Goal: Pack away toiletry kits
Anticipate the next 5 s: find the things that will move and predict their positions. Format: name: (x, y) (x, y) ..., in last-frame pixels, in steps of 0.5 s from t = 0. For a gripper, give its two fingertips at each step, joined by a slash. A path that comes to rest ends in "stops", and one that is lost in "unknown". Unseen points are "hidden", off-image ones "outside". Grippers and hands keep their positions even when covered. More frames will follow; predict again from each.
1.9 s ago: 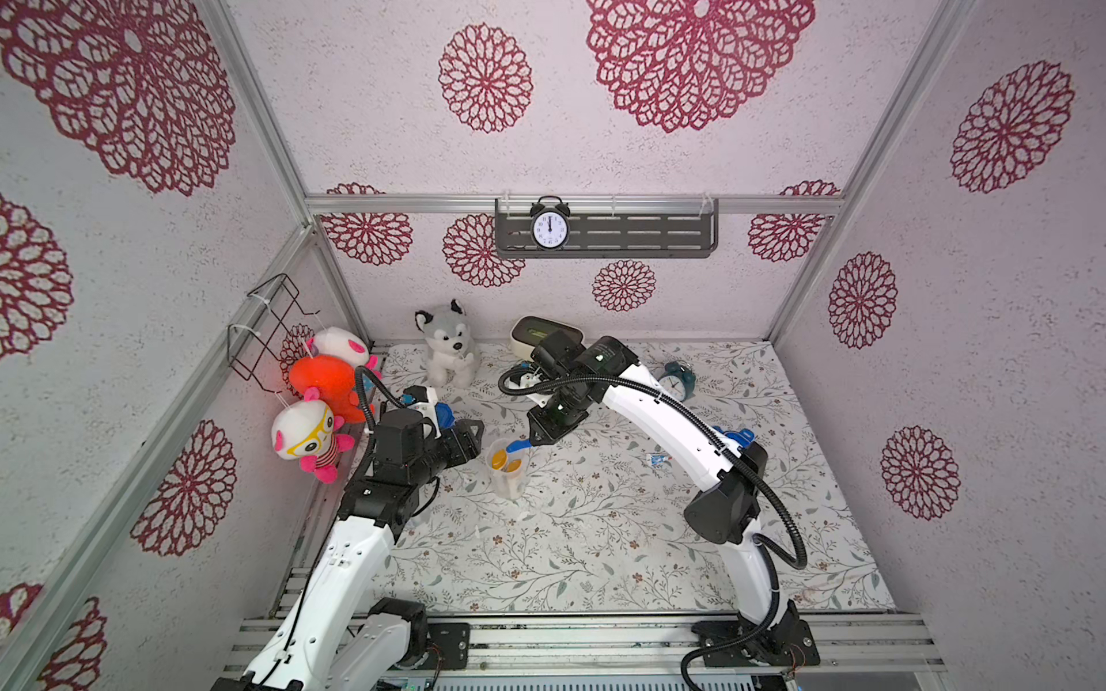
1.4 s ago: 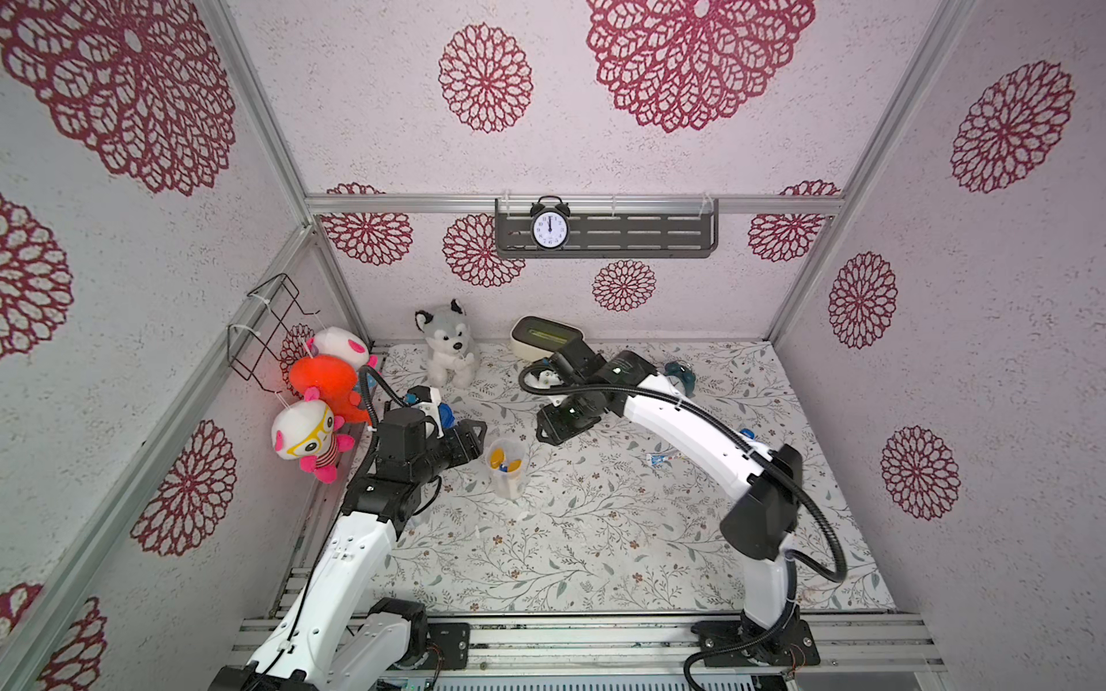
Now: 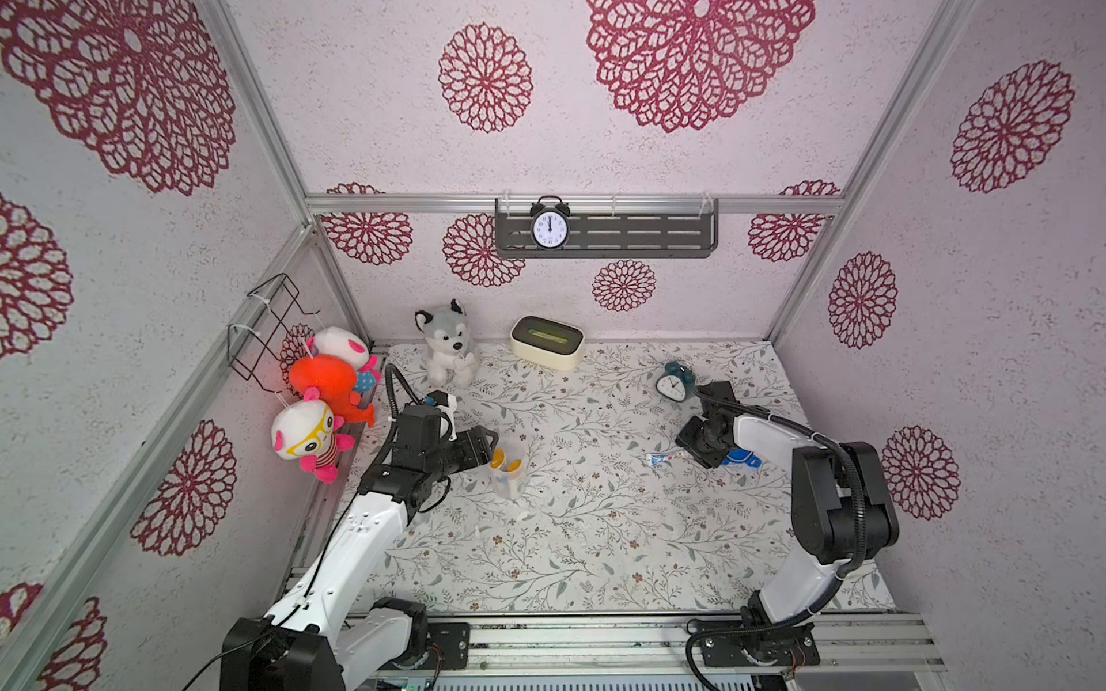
blue clip-on lid: (734, 447) (734, 447) (734, 447) (734, 447) (734, 447) (734, 447) (734, 447) (734, 447) (734, 447) (725, 448) (679, 452)
small toothpaste tube: (658, 460) (633, 447) (608, 434) (582, 422) (514, 440) (502, 448) (505, 454) stops
robot's left gripper: (471, 446)/(497, 437) (470, 446)/(497, 437) (469, 447)/(496, 438) (455, 448)/(482, 436) (447, 456)/(471, 445) (444, 463)/(467, 452) (445, 463)/(468, 451) (461, 461)/(485, 451) (517, 429)/(544, 428) (531, 410)/(559, 409) (539, 402)/(567, 401)
robot's right gripper: (679, 444)/(695, 457) (678, 448)/(689, 458) (665, 439)/(668, 441) (580, 389)/(583, 389) (502, 416)/(504, 414) (491, 422)/(493, 419) (491, 427)/(497, 421) (534, 418)/(548, 410) (728, 434)/(751, 449) (736, 433)/(768, 445) (688, 432)/(715, 443)

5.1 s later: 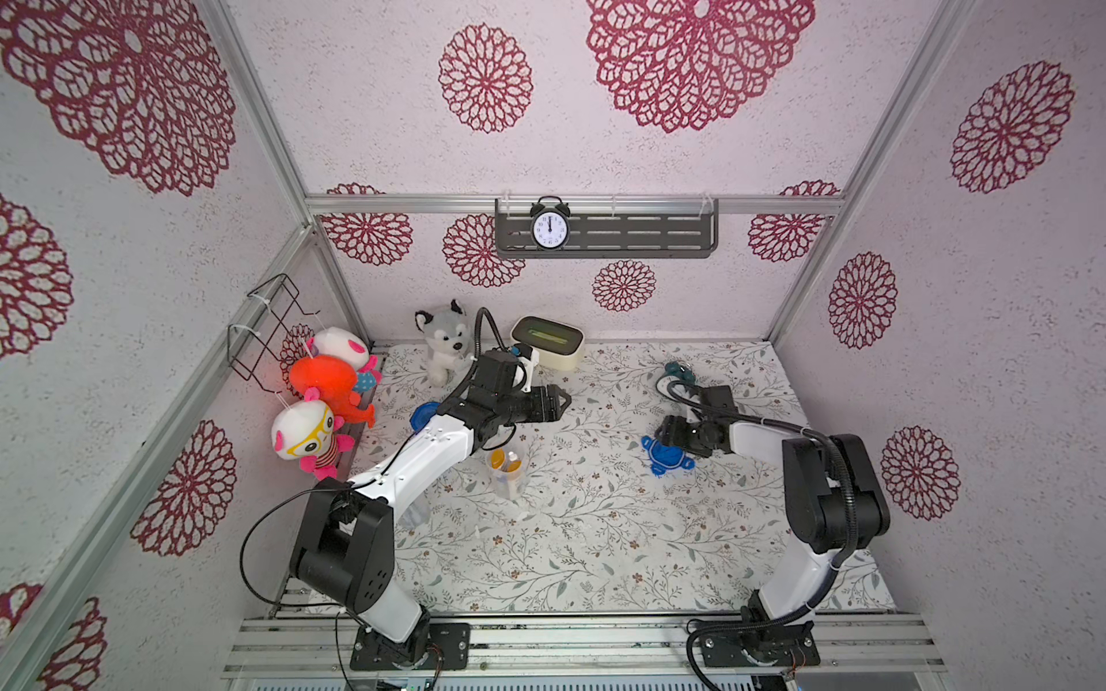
blue clip-on lid: (667, 453) (636, 460) (619, 465) (619, 465) (617, 463) (614, 463) (615, 458) (606, 444) (571, 409) (554, 392) (550, 390)
robot's left gripper: (543, 401)/(570, 400) (563, 412)/(588, 412) (608, 437)/(618, 437) (615, 450)/(620, 450) (614, 467)/(617, 467) (616, 467)/(618, 467) (616, 468)/(618, 468) (588, 404)/(608, 404) (493, 411)/(530, 408) (516, 413)/(532, 389) (525, 407)/(531, 381)
robot's right gripper: (657, 435)/(682, 444) (637, 438)/(659, 446) (646, 481)/(657, 490) (643, 476)/(650, 482) (639, 471)/(643, 476) (631, 462)/(634, 467) (629, 462)/(631, 465) (634, 427)/(635, 427) (590, 409)/(591, 408) (573, 391)/(574, 390) (567, 394)/(568, 392)

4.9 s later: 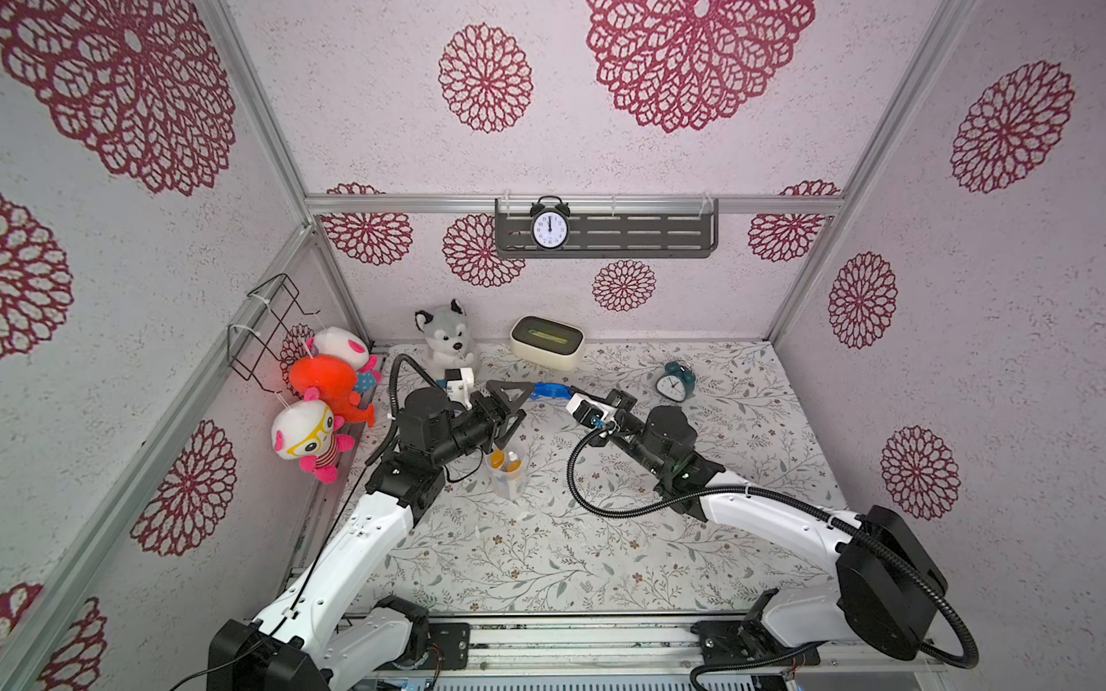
blue clip-on lid: (551, 390) (547, 388) (543, 385) (540, 386) (538, 393) (535, 399) (532, 408) (529, 427) (517, 441) (510, 449) (508, 451)
robot's left gripper: (524, 412)/(532, 386) (533, 399)/(536, 378) (534, 387)/(535, 384) (526, 396)/(528, 393) (525, 410)/(526, 408) (528, 403)/(529, 400) (498, 427)/(511, 412) (453, 450)/(479, 435) (459, 462)/(485, 450) stops
robot's right gripper: (569, 391)/(570, 390) (555, 403)/(556, 402) (549, 411)/(554, 402) (569, 395)/(589, 374) (557, 401)/(560, 407) (547, 399)/(547, 402) (550, 408)/(551, 410) (545, 424)/(546, 425) (532, 435)/(533, 436) (525, 442)/(526, 443) (524, 445)/(524, 446)

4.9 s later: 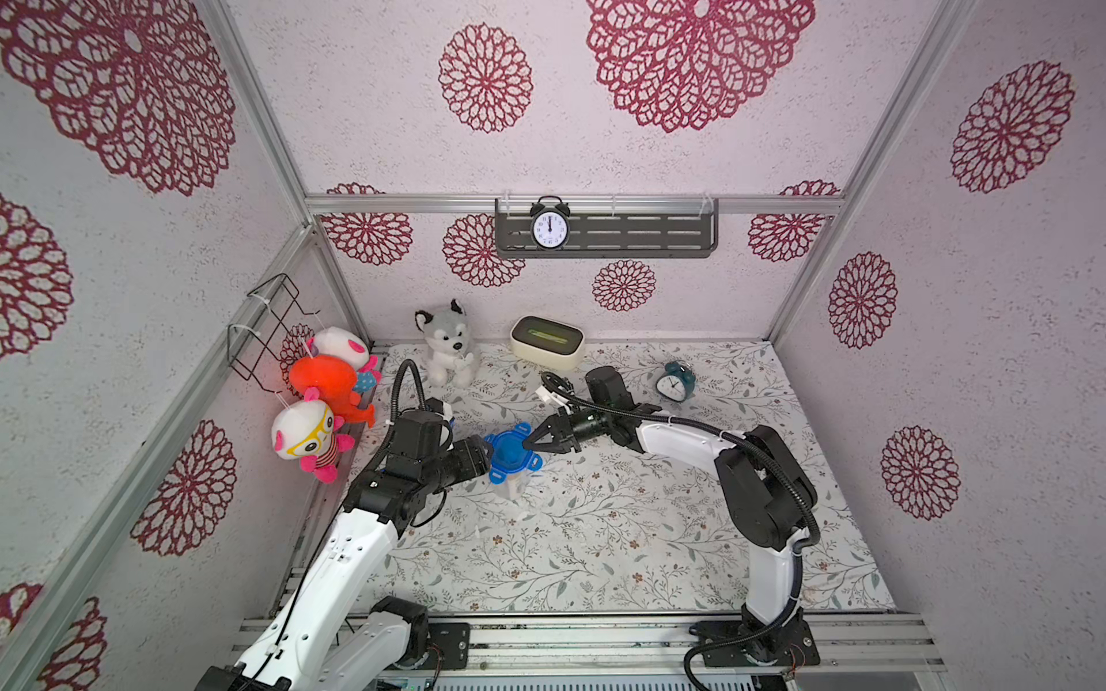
robot's right gripper: (524, 445)/(525, 446) (522, 447)/(523, 448) (519, 442)/(520, 443) (519, 443)/(520, 444) (517, 438)/(521, 442) (529, 433)/(542, 435) (536, 430)/(548, 426) (527, 442)/(540, 438) (521, 429)/(537, 425) stops

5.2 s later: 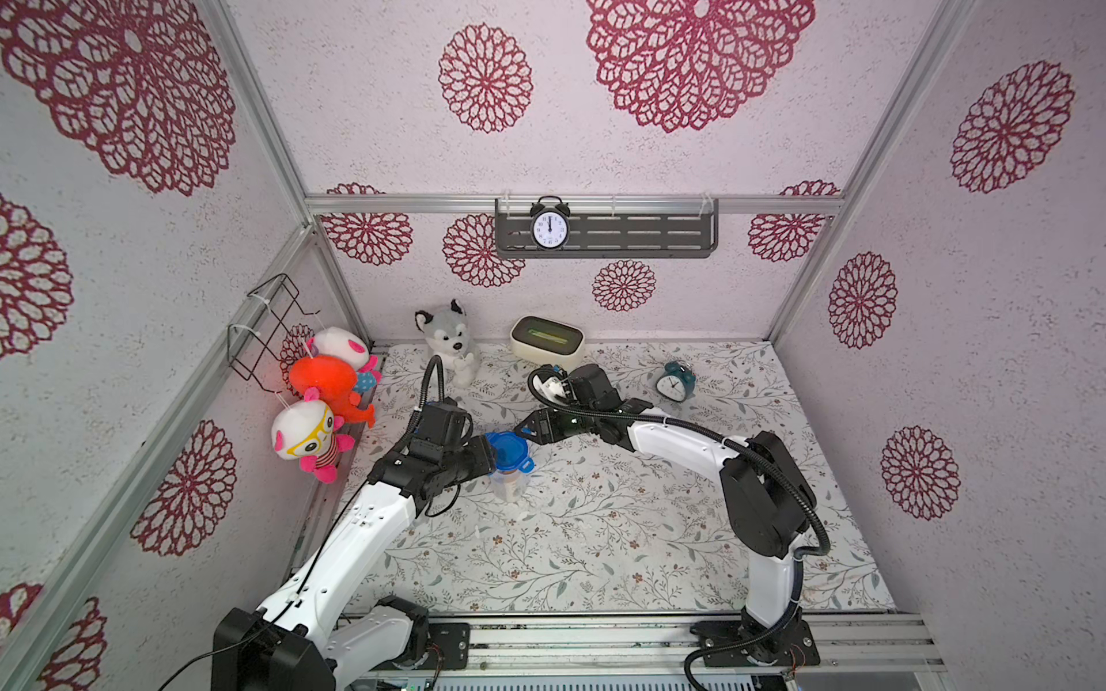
robot's right gripper: (516, 430)/(528, 426) (514, 433)/(526, 429) (512, 437)/(523, 432) (514, 437)/(531, 429) (530, 443)/(560, 422) (504, 467)/(532, 433) (490, 473)/(517, 437) stops

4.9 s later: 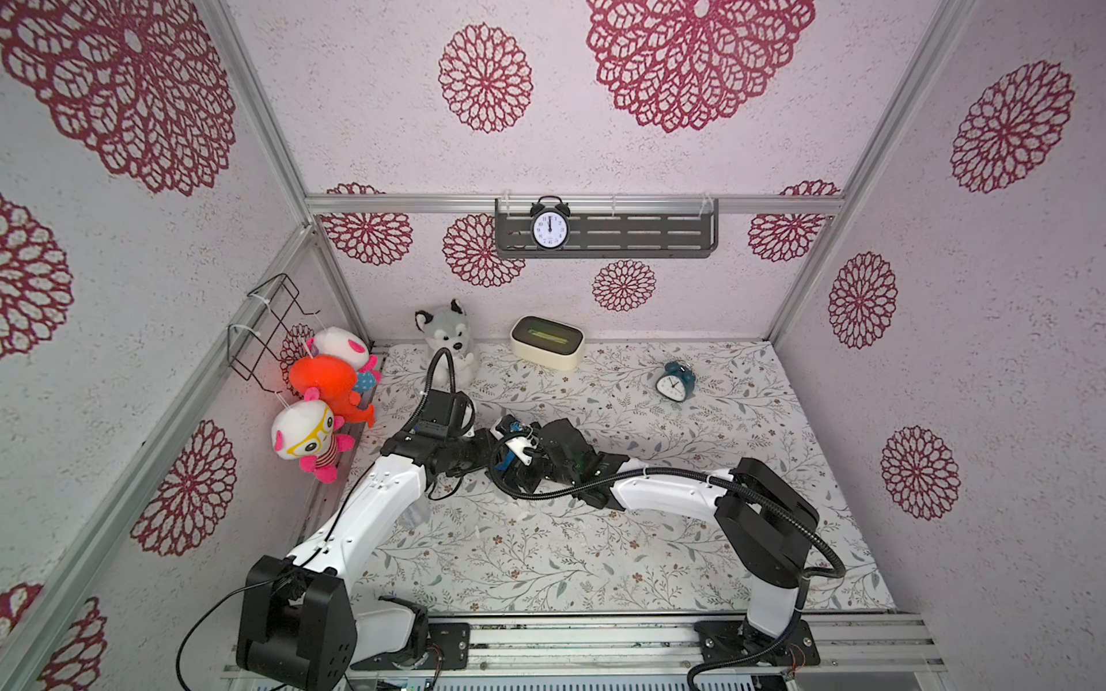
robot's left gripper: (481, 457)/(506, 449) (482, 457)/(506, 449) (482, 457)/(506, 448) (483, 456)/(507, 448) (484, 455)/(507, 448) (484, 455)/(507, 448) (461, 425)/(506, 428) (485, 443)/(524, 467) stops
robot's right gripper: (487, 475)/(511, 439) (488, 474)/(510, 440) (503, 480)/(527, 443) (534, 428)/(543, 422) (519, 427)/(519, 426) (516, 433)/(517, 433) (590, 433)/(605, 432) (610, 442)/(628, 443) (617, 443)/(633, 444) stops

